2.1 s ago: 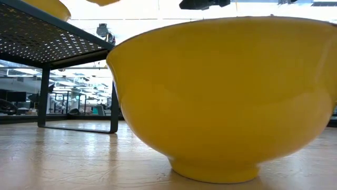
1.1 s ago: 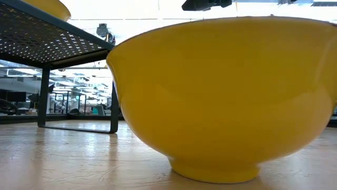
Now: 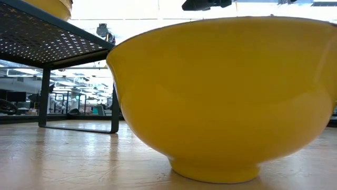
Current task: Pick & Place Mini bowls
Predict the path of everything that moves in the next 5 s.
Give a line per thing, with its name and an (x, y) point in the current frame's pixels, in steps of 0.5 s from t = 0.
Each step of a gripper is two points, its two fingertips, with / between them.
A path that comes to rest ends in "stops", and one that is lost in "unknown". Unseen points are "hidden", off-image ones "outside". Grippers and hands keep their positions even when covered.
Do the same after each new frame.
yellow bowl with patterned interior: (223, 95) (223, 95) (223, 95) (229, 90) (236, 85) (246, 86) (258, 90) (228, 99) (204, 103) (192, 110) (188, 113)
left gripper: outside outside (117, 0)/(115, 1) (118, 0)/(117, 1) (120, 0)/(118, 1) (120, 1)/(119, 2) (120, 1)/(119, 4) stops
right gripper: (182, 7)/(183, 10) (211, 28)/(217, 30) (246, 58)/(259, 58) (249, 57)/(260, 57) (251, 56)/(261, 56) (254, 70)/(263, 71) (258, 95)/(267, 97) (245, 105)/(252, 108) (229, 103)/(234, 107) (216, 105)/(222, 107) (212, 104)/(219, 105)

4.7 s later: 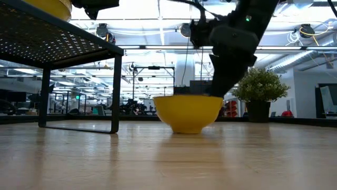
yellow bowl with patterned interior: (188, 112) (188, 113) (187, 113) (188, 113) (189, 113) (195, 112) (207, 114) (184, 81) (180, 53) (175, 38) (171, 35)
left gripper: (119, 3)/(119, 6) (119, 3)/(119, 6) (118, 3)/(118, 7) (118, 3)/(118, 7) (118, 3)/(118, 7) (118, 3)/(118, 7) (118, 3)/(118, 7) (118, 4)/(118, 7) (136, 24)/(132, 30) (153, 30)/(147, 38) (158, 29)/(150, 36)
right gripper: (212, 106)/(218, 107) (212, 102)/(219, 103) (213, 103)/(220, 103) (208, 107)/(219, 105) (209, 108)/(219, 107) (212, 106)/(219, 106) (212, 103)/(217, 103) (192, 64)/(196, 63) (191, 38)/(195, 39) (188, 24)/(192, 24) (184, 21)/(188, 21)

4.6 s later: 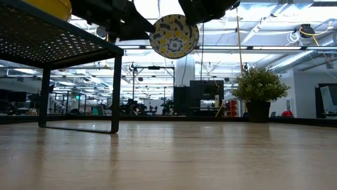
yellow bowl with patterned interior: (174, 36) (170, 35) (168, 35) (150, 24) (120, 4) (87, 2) (53, 1) (48, 1) (49, 2) (45, 2) (44, 2)
left gripper: (156, 29)/(150, 38) (158, 29)/(150, 36) (157, 35)/(153, 37) (143, 25)/(139, 27) (125, 2)/(121, 5) outside outside outside outside outside outside
right gripper: (187, 23)/(191, 23) (183, 21)/(187, 21) (180, 19)/(185, 19) (174, 11)/(176, 14) stops

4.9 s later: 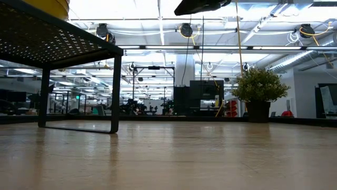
right gripper: (174, 12)/(176, 15) outside outside outside (246, 3)/(248, 5) (259, 21)/(257, 26) (265, 29)/(263, 35) (270, 35)/(269, 40) stops

